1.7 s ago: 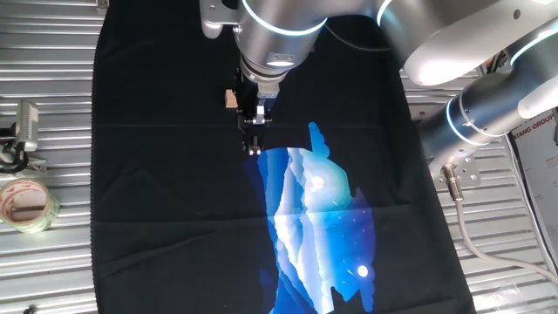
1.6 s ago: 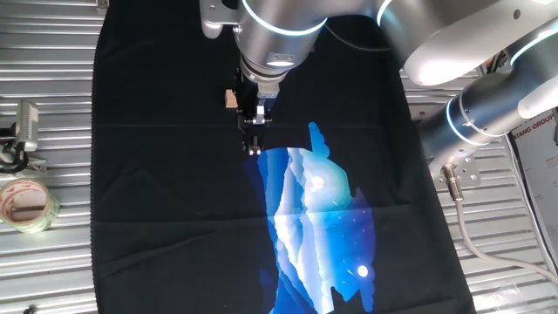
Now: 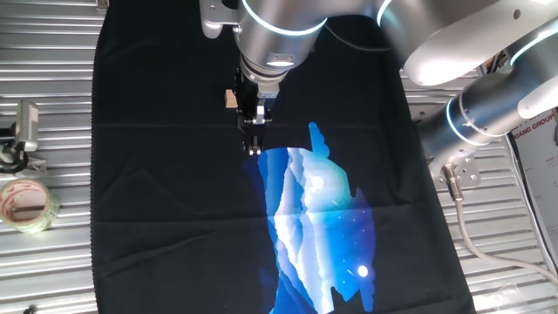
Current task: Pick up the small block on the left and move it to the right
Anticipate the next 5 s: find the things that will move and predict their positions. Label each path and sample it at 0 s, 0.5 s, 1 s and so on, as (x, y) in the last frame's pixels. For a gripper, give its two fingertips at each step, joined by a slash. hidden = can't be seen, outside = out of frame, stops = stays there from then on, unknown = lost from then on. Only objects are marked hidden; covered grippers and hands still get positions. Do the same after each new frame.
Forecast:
gripper: (246, 147)/(239, 99) (244, 147)/(238, 101) (242, 138)/(239, 115) (241, 127)/(240, 126) (241, 126)/(241, 126) (240, 129)/(240, 129) (239, 133)/(239, 133) (238, 135)/(238, 135) (242, 127)/(242, 127) stops

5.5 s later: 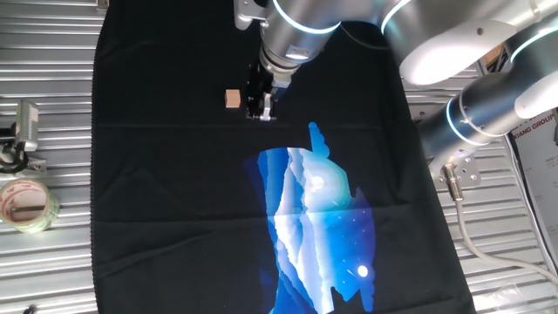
gripper: (247, 116)/(247, 116) (245, 112)/(245, 112) (247, 106)/(247, 106) stops

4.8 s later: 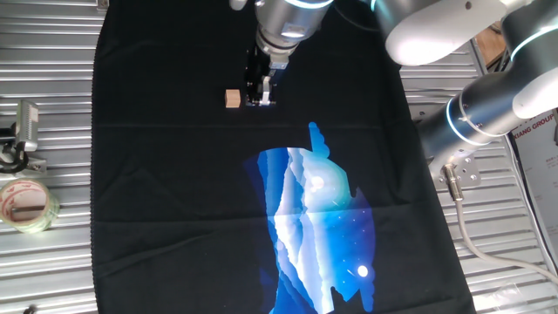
gripper: (247, 103)/(247, 103) (248, 103)/(248, 103) (247, 103)/(247, 103) (247, 103)/(247, 103) (247, 103)/(247, 103) (247, 103)/(247, 103) (247, 101)/(247, 101) (248, 90)/(248, 90) (249, 87)/(249, 87) (250, 88)/(249, 86) (251, 93)/(248, 79)

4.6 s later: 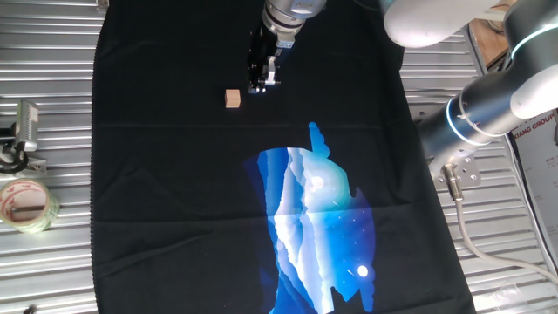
gripper: (250, 89)/(249, 86) (251, 93)/(248, 78) (251, 87)/(249, 79) (253, 81)/(251, 74) (249, 82)/(248, 74) (251, 83)/(249, 75) (250, 79)/(250, 79) (247, 77)/(247, 77) (245, 76)/(244, 76) (244, 81)/(242, 72) (248, 87)/(242, 63)

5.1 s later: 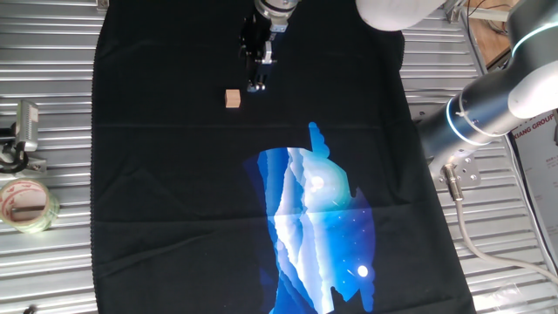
gripper: (248, 88)/(241, 62) (248, 86)/(243, 64) (247, 85)/(242, 67) (246, 84)/(242, 70) (249, 85)/(245, 70) (251, 84)/(246, 69) (252, 82)/(247, 66) (251, 81)/(247, 66) (251, 77)/(249, 70) stops

